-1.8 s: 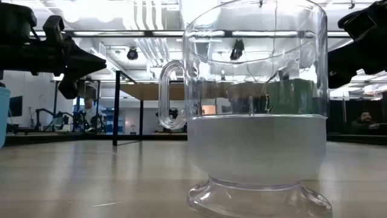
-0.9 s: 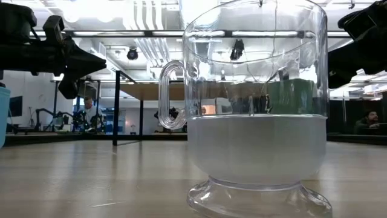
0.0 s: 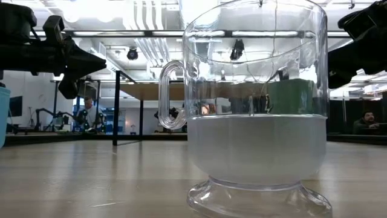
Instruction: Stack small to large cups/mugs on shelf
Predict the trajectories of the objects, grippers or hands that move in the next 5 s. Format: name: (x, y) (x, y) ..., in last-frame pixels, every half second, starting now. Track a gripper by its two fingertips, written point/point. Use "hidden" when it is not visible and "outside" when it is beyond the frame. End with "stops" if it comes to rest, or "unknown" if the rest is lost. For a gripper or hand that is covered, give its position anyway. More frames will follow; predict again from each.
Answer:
green cup: (290, 109) (290, 109) (290, 109) (290, 109) (290, 109) (290, 109) (290, 109) (275, 84) (260, 59) (246, 35) (252, 46)
robot's left gripper: (105, 69)/(105, 67) (105, 69)/(105, 67) (106, 68)/(105, 65) (99, 17)/(97, 13) outside outside outside outside outside outside outside
robot's right gripper: (322, 59)/(317, 63) (330, 32)/(323, 38) outside (309, 3)/(305, 7) (311, 54)/(306, 55) (312, 62)/(302, 65) (304, 71)/(294, 75) (305, 90)/(296, 91) (300, 83)/(300, 83) (254, 13)/(254, 13) (249, 22)/(249, 22)

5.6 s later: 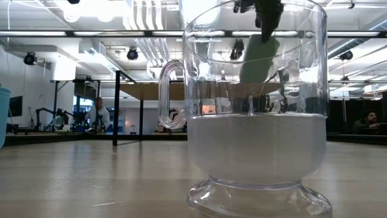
green cup: (259, 59) (257, 57) (255, 54) (255, 54) (254, 54) (253, 54) (251, 53) (251, 53) (250, 53) (248, 54) (251, 58)
robot's left gripper: outside outside outside (169, 14)/(170, 12) (204, 27)/(205, 25) (219, 42)/(220, 41) (229, 52)/(229, 51) (228, 58)/(229, 57) (228, 60)/(229, 58) (229, 58)/(229, 57) (235, 63)/(236, 62)
robot's right gripper: (264, 43)/(264, 43) (261, 37)/(261, 37) (260, 37)/(260, 37) (260, 37)/(260, 37) (259, 37)/(259, 37) (257, 37)/(257, 37) (256, 37)/(256, 37) (256, 35)/(256, 35) (253, 35)/(253, 35) (246, 35)/(246, 35) (247, 41)/(247, 41)

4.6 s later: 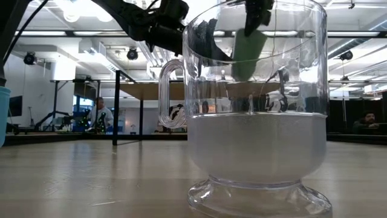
green cup: (248, 54) (252, 59) stops
robot's left gripper: (228, 58)/(229, 57) (236, 64)/(237, 63) (235, 61)/(236, 59) (235, 59)/(236, 57) (234, 53)/(235, 51) (218, 47)/(219, 45) (177, 5)/(177, 2) outside outside (58, 18)/(59, 14) outside
robot's right gripper: (246, 35)/(246, 35) (248, 43)/(248, 43) (246, 44)/(246, 44) (246, 44)/(246, 44) (246, 44)/(247, 46) (244, 21)/(244, 23) outside outside outside outside outside

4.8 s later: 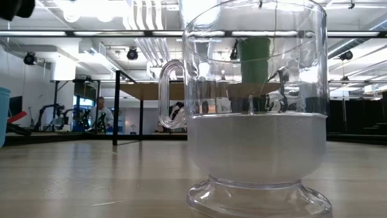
blue cup: (2, 117) (2, 117) (2, 117) (2, 117) (2, 117) (2, 117) (2, 117) (48, 96) (104, 71) (160, 45) (183, 49)
robot's left gripper: (6, 14)/(7, 10) outside outside outside outside outside outside outside (32, 40)/(32, 40) (162, 22)/(162, 22) (187, 39)/(187, 39)

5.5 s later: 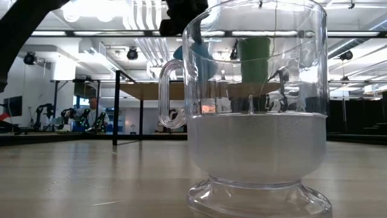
blue cup: (197, 60) (207, 59) (210, 61) (208, 64) stops
robot's left gripper: (195, 44)/(195, 44) (204, 40)/(204, 40) (203, 45)/(203, 45) (200, 48)/(200, 48) (199, 49)/(199, 49) (200, 49)/(200, 49) (200, 48)/(200, 48) (200, 48)/(200, 48) stops
robot's right gripper: outside (233, 17)/(235, 19) (215, 34)/(218, 36) (211, 40)/(214, 41) (208, 47)/(212, 47) (209, 47)/(212, 48) (209, 48)/(212, 49) (209, 48)/(212, 49) (208, 49)/(211, 49) (206, 43)/(209, 43) (207, 44)/(210, 44)

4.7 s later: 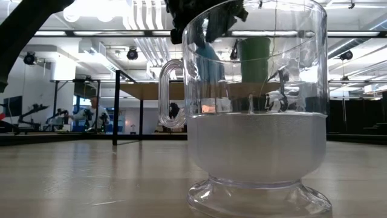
robot's left gripper: (201, 46)/(201, 45) (200, 48)/(202, 45) (201, 48)/(203, 45) (202, 47)/(204, 45) (191, 34)/(192, 31) (169, 17)/(170, 13) outside outside (162, 1)/outside (168, 21)/(162, 4) (173, 19)/(165, 2)
robot's right gripper: (206, 43)/(209, 43) (208, 44)/(211, 45) (208, 44)/(211, 45) (208, 43)/(211, 44) (208, 35)/(211, 37) outside outside outside outside outside outside

